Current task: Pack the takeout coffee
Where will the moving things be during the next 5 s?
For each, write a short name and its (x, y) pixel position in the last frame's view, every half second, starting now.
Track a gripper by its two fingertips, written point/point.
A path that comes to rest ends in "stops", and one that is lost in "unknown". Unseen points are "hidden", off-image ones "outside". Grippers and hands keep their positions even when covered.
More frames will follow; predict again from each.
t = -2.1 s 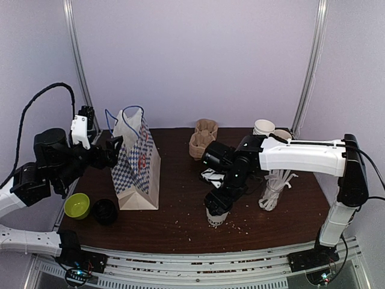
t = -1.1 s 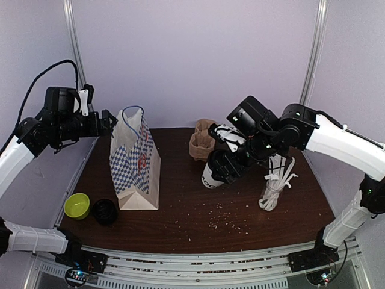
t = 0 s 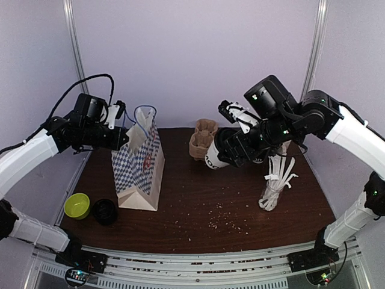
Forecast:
white coffee cup with black lid: (219, 150) (228, 137) (237, 124) (235, 121) (215, 135) (199, 151) (192, 171) (195, 189) (196, 188) (198, 198) (206, 193)
blue checkered paper bag: (138, 164) (159, 170) (179, 176) (190, 178) (186, 174) (185, 174) (189, 183) (192, 189) (196, 188) (202, 199) (204, 202)
brown cardboard two-cup carrier: hidden hidden hidden (190, 192) (185, 185) (183, 184) (188, 193) (188, 200) (188, 202) (190, 204) (192, 203)
robot's left gripper: (128, 140)/(128, 140) (151, 150)/(151, 150) (169, 161)/(169, 161) (163, 144)/(163, 144) (163, 143)/(163, 143) (167, 142)/(167, 142) (173, 149)/(173, 149) (174, 158)/(174, 158) (180, 156)/(180, 156) (183, 172)/(184, 172) (186, 178)/(186, 178)
robot's right gripper: (220, 156)/(240, 143) (244, 125)/(265, 114) (248, 123)/(267, 112) (247, 115)/(265, 105) (223, 128)/(239, 114) (202, 164)/(220, 145) (191, 183)/(209, 163) (194, 204)/(210, 184) (196, 195)/(213, 173) (201, 213)/(216, 192) (206, 203)/(225, 183)

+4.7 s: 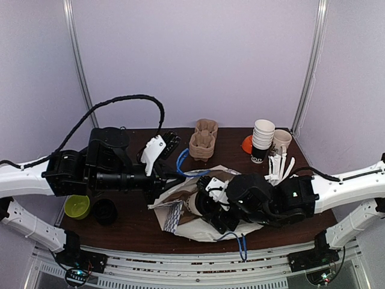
white coffee cup with black lid: (199, 204) (212, 184) (214, 188) (212, 184) (213, 177) (219, 178) (213, 180) (212, 181) (212, 182) (210, 181) (207, 180)
blue checkered paper bag: (203, 205) (206, 198) (207, 199) (210, 194) (208, 187) (198, 192) (196, 193) stops
brown cardboard two-cup carrier: (190, 203) (193, 202) (195, 202) (196, 197) (205, 204) (207, 205) (207, 204) (206, 204) (206, 204) stops
robot's left gripper: (184, 179)/(184, 179) (190, 178)/(190, 178) (194, 179)/(194, 179) (193, 170)/(194, 170) (183, 158)/(183, 158) (175, 168)/(175, 168) (174, 168)/(174, 168) (176, 168)/(176, 168) (176, 169)/(176, 169) (175, 169)/(175, 169) (172, 168)/(172, 168)
robot's right gripper: (202, 217)/(217, 195) (210, 197)/(230, 178) (213, 202)/(232, 184) (211, 198)/(230, 181) (211, 192)/(230, 173) (219, 191)/(237, 174) (210, 192)/(227, 176) (211, 197)/(226, 181) (210, 196)/(226, 181) (208, 196)/(223, 181) (204, 196)/(219, 181)

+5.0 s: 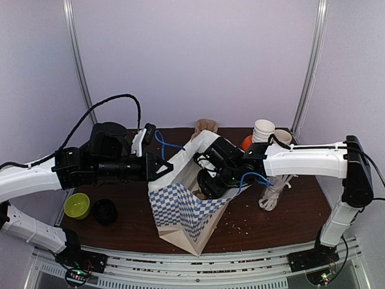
white coffee cup with black lid: (206, 180) (205, 180) (205, 191) (206, 186) (209, 173) (211, 160) (214, 150) (219, 144) (226, 135) (230, 138) (227, 142)
blue checkered paper bag: (194, 192) (194, 192) (195, 193) (195, 193) (193, 193) (192, 194) (191, 194) (187, 191) (176, 184) (169, 179) (169, 179)
robot's left gripper: (172, 168)/(172, 168) (172, 168)/(172, 168) (172, 168)/(172, 168) (172, 169)/(172, 169) (171, 169)/(171, 169) (171, 169)/(171, 169) (171, 169)/(171, 169) (167, 162)/(167, 162) (152, 151)/(156, 152) (133, 137)/(155, 141) (149, 96)/(155, 125)
robot's right gripper: (204, 196)/(219, 182) (203, 196)/(219, 181) (203, 208)/(221, 191) (204, 206)/(223, 189) (203, 194)/(223, 178) (203, 177)/(224, 163) (205, 173)/(226, 158) (216, 159)/(234, 143) (225, 151)/(239, 134) (232, 167)/(240, 147) (237, 172)/(236, 150)

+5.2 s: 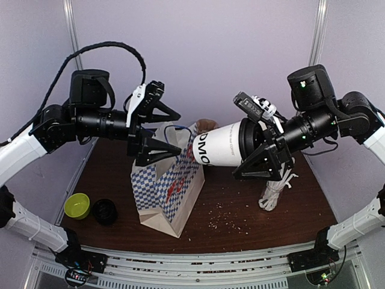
white coffee cup with black lid: (226, 144) (216, 146) (213, 142) (211, 138) (208, 134) (210, 131) (209, 132) (208, 133) (208, 135) (215, 133) (224, 127)
robot's left gripper: (179, 118)/(180, 153) (204, 137)/(199, 178) (207, 143)/(205, 170) (206, 139)/(205, 166) (198, 134)/(200, 160) (199, 134)/(203, 158) (201, 136)/(204, 159) (201, 137)/(205, 160) (201, 134)/(205, 164) (180, 127)/(188, 163) (127, 103)/(150, 119)
robot's right gripper: (235, 176)/(232, 154) (224, 178)/(223, 156) (221, 180)/(220, 157) (221, 176)/(221, 152) (232, 166)/(234, 143) (231, 143)/(233, 123) (218, 142)/(222, 122) (215, 140)/(219, 124) (216, 141)/(218, 125) (220, 143)/(224, 126) (222, 133)/(238, 117)

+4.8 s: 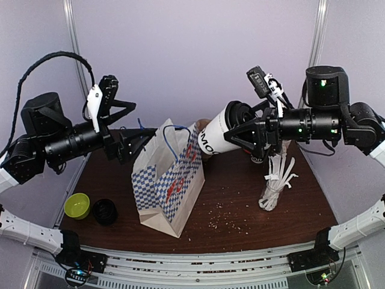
white coffee cup with black lid: (224, 128) (224, 124) (226, 118) (220, 112) (221, 104) (224, 130) (214, 150) (198, 167) (182, 183) (184, 186) (186, 187)
blue checkered paper bag: (169, 179) (169, 179) (169, 179) (169, 179) (172, 171) (177, 178) (181, 183) (184, 187) (187, 191) (190, 189) (193, 186)
brown cardboard two-cup carrier: hidden hidden hidden hidden (172, 185) (174, 183) (176, 185) (177, 188) (179, 192) hidden hidden
robot's left gripper: (136, 107)/(155, 132) (114, 116)/(139, 122) (133, 141)/(152, 147) (151, 153)/(153, 154) (154, 143)/(154, 143) (157, 148)/(157, 148) (168, 154)/(168, 154) (170, 154)/(170, 154) (177, 155)/(177, 155) (186, 149)/(186, 149) (182, 153)/(182, 154)
robot's right gripper: (225, 135)/(237, 119) (221, 129)/(238, 114) (221, 125)/(238, 110) (214, 117)/(233, 103) (216, 108)/(235, 96) (225, 139)/(237, 123) (212, 167)/(221, 145) (193, 196)/(204, 172) (176, 198)/(189, 175) (177, 197)/(190, 174) (185, 205)/(197, 183)

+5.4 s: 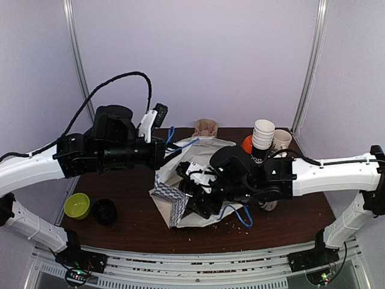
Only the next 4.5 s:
blue checkered paper bag: (195, 183) (190, 182) (181, 179) (178, 179) (179, 178) stops
robot's left gripper: (180, 151)/(180, 151) (179, 148)/(179, 148) (166, 146)/(166, 146) (163, 146)/(163, 146) (164, 146)/(164, 146) (163, 146)/(163, 146) (162, 147)/(163, 147) stops
robot's right gripper: (185, 206)/(196, 185) (179, 203)/(191, 185) (166, 199)/(179, 184) (163, 201)/(176, 186) (163, 204)/(176, 189) (162, 205)/(174, 191) (162, 205)/(174, 191) (161, 206)/(172, 192) (160, 206)/(172, 192) (157, 205)/(171, 189)

